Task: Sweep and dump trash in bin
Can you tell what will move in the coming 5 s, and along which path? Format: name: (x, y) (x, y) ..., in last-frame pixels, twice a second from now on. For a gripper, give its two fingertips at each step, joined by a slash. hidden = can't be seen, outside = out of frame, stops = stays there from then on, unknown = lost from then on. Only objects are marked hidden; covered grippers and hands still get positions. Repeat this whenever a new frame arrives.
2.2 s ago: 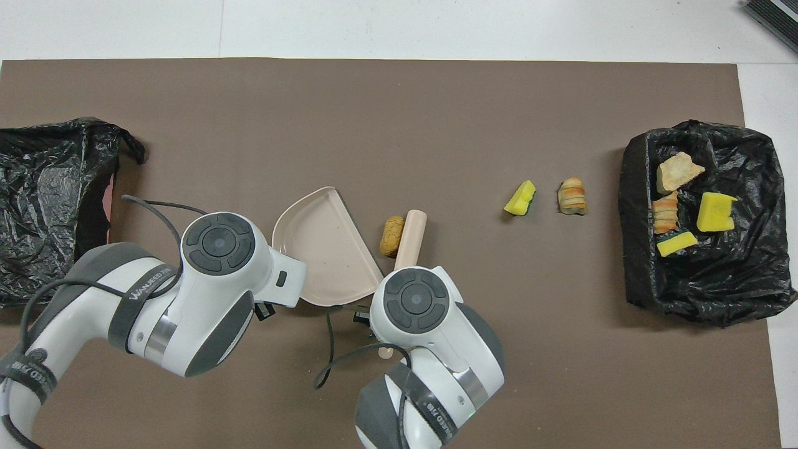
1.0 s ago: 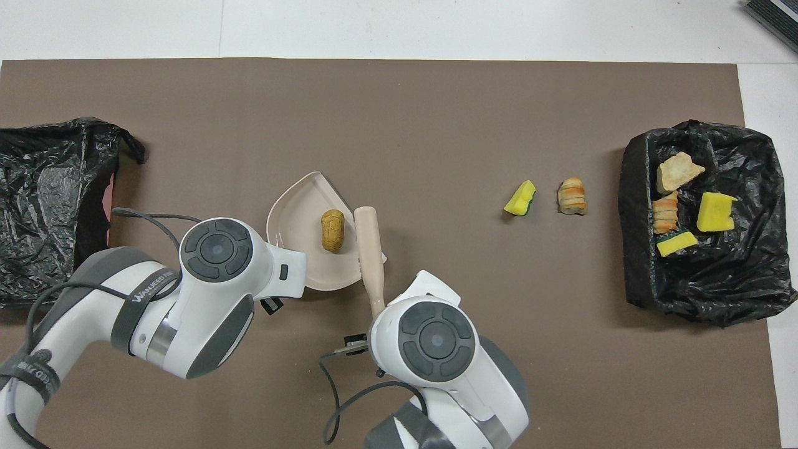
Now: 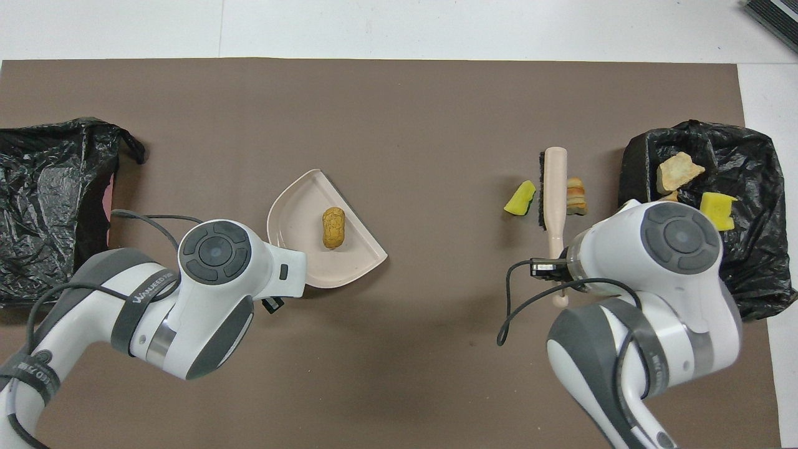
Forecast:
beige dustpan: (313, 238) (313, 238) (313, 238) (316, 239) (322, 245) (322, 245) (315, 239) (299, 228) (264, 218) (198, 210) (113, 205)
beige hand brush: (556, 226) (604, 225) (573, 237) (492, 254) (423, 272) (381, 290) (366, 294) (360, 292) (352, 315) (345, 352) (352, 371)
brown nugget: (333, 228) (333, 228) (333, 228) (337, 229) (342, 237) (317, 232) (296, 224) (277, 214) (235, 205) (167, 200) (80, 195)
yellow-green sponge piece: (520, 197) (520, 197) (516, 198) (450, 214) (385, 236) (341, 247) (319, 243) (300, 228) (266, 215) (200, 204) (114, 196)
striped croissant piece: (572, 196) (570, 196) (545, 202) (469, 219) (401, 237) (356, 257) (336, 257) (322, 240) (290, 221) (230, 208) (147, 197)
robot's left gripper: (263, 286)/(253, 274) (263, 286)/(253, 274) (263, 286)/(253, 274) (264, 284)/(255, 271) (265, 286)/(257, 273) (267, 289)/(259, 275) (275, 291)/(265, 279) (259, 280)/(246, 270) (236, 275)/(221, 268) (177, 273)/(160, 269) (93, 267)/(74, 265)
robot's right gripper: (564, 275)/(550, 274) (624, 267)/(610, 267) (587, 277)/(573, 279) (503, 297)/(490, 300) (437, 315)/(425, 318) (397, 340)/(385, 343) (384, 341)/(371, 345) (380, 342)/(366, 345) (365, 365)/(350, 368) (352, 413)/(338, 414) (363, 423)/(350, 424)

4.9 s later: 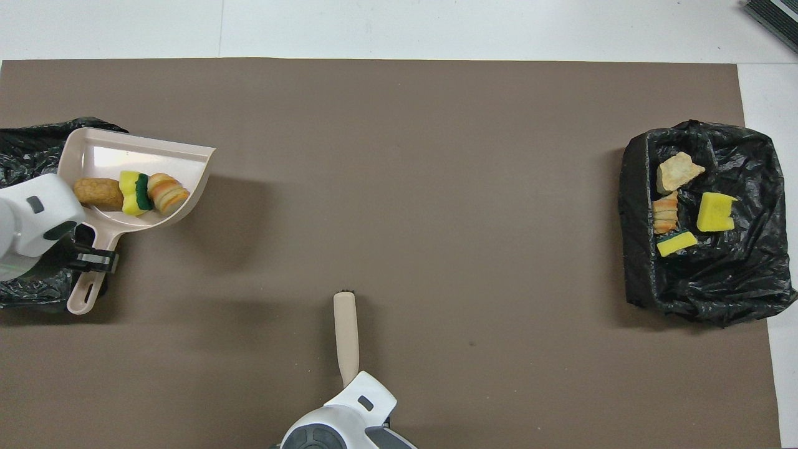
beige dustpan: (131, 202) (34, 222) (0, 256) hidden hidden hidden (10, 168) (138, 168) (275, 162) (340, 160) (363, 164)
brown nugget: (98, 192) (0, 207) hidden hidden (44, 153) (44, 153) hidden hidden (44, 153) stops
yellow-green sponge piece: (135, 192) (25, 211) hidden hidden (8, 183) (7, 192) (6, 195) hidden (6, 195) stops
striped croissant piece: (167, 193) (60, 215) hidden hidden (10, 228) (7, 229) (6, 229) hidden (6, 229) stops
robot's left gripper: (111, 265)/(92, 262) outside outside outside outside outside outside (85, 214)/(63, 209) (288, 219)/(269, 219) (360, 213)/(344, 215) (374, 218)/(358, 220)
robot's right gripper: (360, 421)/(346, 423) (369, 425)/(356, 425) (369, 420)/(356, 421) (377, 412)/(340, 413) (398, 350)/(347, 346) (467, 312)/(412, 306) (568, 253)/(504, 244) (634, 228)/(563, 218) (659, 220)/(587, 210) (699, 214)/(628, 200) (705, 215)/(634, 201)

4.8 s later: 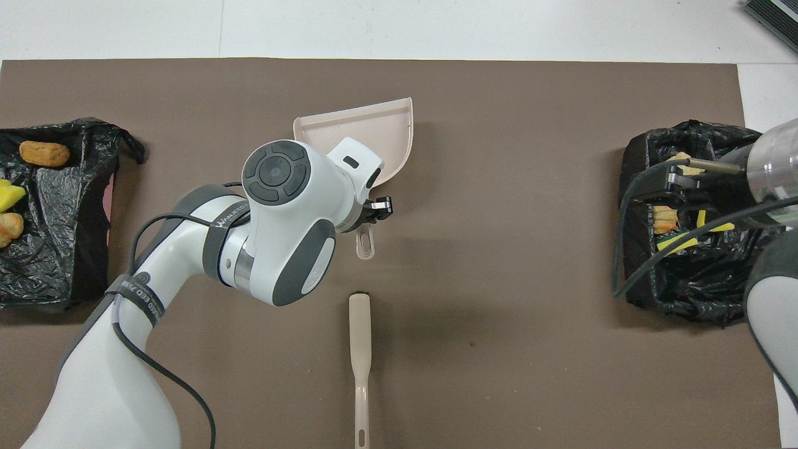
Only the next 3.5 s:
beige dustpan: (357, 161) (376, 169) (379, 176) stops
robot's left gripper: (372, 216)/(357, 219) (382, 225)/(366, 225) (387, 227)/(366, 228) (373, 208)/(326, 213) (268, 219)/(214, 219) (176, 230)/(121, 229) (108, 215)/(47, 216) (42, 221)/outside
robot's right gripper: (706, 215)/(635, 200) (705, 226)/(633, 219) stops

